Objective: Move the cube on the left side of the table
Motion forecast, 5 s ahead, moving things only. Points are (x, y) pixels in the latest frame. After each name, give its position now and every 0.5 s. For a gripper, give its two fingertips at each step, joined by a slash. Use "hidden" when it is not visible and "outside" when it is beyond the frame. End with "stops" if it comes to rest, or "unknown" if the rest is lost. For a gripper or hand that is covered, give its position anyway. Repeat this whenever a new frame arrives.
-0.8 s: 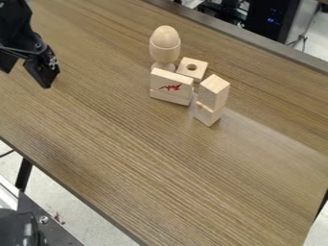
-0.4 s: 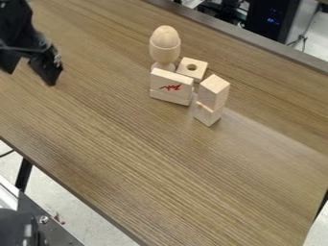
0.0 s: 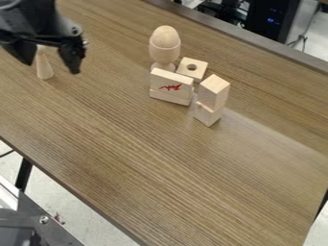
black robot gripper: (29, 64)/(75, 73) (74, 52)/(124, 57) (125, 44)/(175, 40) (159, 47)/(207, 39) (183, 58)/(226, 50) (207, 69)/(245, 61) (207, 80)/(243, 70) (201, 88)/(236, 77) (197, 87)/(232, 77) (199, 91)/(231, 80) (200, 90)/(227, 80)

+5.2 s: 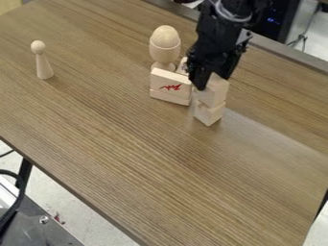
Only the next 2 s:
light wooden cube: (212, 90) (197, 55) (140, 45) (106, 58) (84, 69)
black robot gripper: (200, 90)/(225, 80) (183, 56)/(212, 45) (121, 43)/(156, 36) (89, 53)/(119, 54) (69, 63)/(96, 69)

